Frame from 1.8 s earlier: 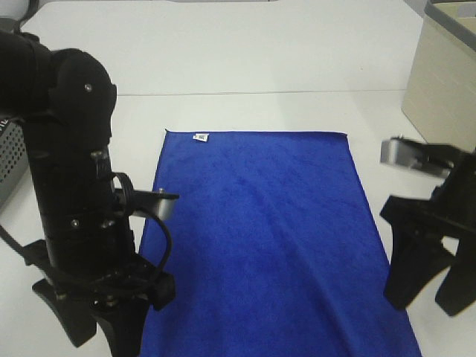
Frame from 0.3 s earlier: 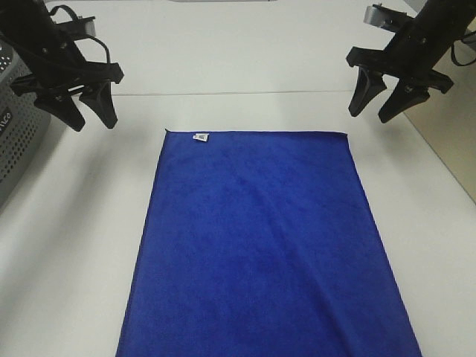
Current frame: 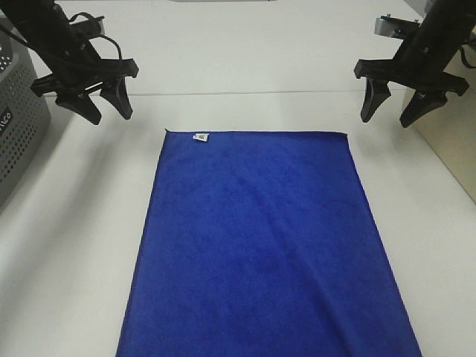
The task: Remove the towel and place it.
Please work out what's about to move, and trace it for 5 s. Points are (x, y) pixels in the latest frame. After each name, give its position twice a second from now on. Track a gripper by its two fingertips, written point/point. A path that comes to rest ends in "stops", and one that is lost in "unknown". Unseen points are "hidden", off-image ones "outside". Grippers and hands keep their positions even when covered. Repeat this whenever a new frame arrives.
blue towel: (263, 254) (263, 254) (263, 254) (263, 254) (263, 254) (264, 254) (264, 252) (263, 246) (270, 233) (271, 233) (272, 228)
left gripper: (97, 123)/(128, 118) (124, 139)/(152, 132) (135, 145)/(161, 138) (153, 144)/(178, 138) (170, 143)/(195, 137) (181, 144)/(195, 139) (188, 139)/(193, 136) (186, 119)/(191, 115) (191, 89)/(198, 81) (199, 84)/(205, 78) (211, 85)/(215, 79)
right gripper: (364, 121)/(405, 126) (346, 133)/(382, 142) (338, 136)/(370, 145) (329, 136)/(360, 145) (321, 135)/(349, 144) (323, 140)/(338, 145) (327, 139)/(330, 141) (331, 122)/(334, 125) (319, 78)/(324, 83) (311, 81)/(314, 86) (315, 75)/(318, 80)

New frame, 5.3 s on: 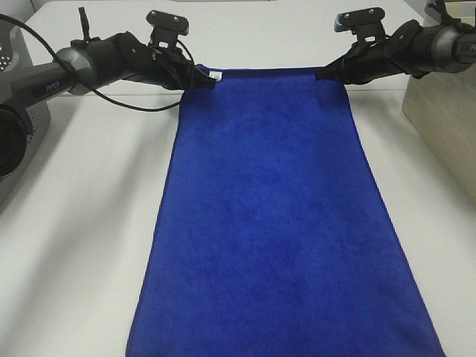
blue towel: (273, 228) (275, 229) (276, 233) (276, 233) (276, 233) (275, 235) (276, 237) stops
left gripper: (213, 88)/(216, 82) (214, 87)/(217, 81) (214, 90)/(217, 84) (213, 95)/(216, 90) (212, 99)/(214, 93) (207, 92)/(210, 85) (201, 81)/(210, 72) (157, 56)/(184, 54) (113, 31)/(159, 36) (89, 17)/(145, 27) outside
right gripper: (315, 74)/(318, 79) (312, 79)/(314, 84) (309, 89)/(312, 94) (309, 86)/(312, 92) (310, 84)/(313, 90) (313, 82)/(318, 89) (312, 77)/(318, 83) outside outside outside outside

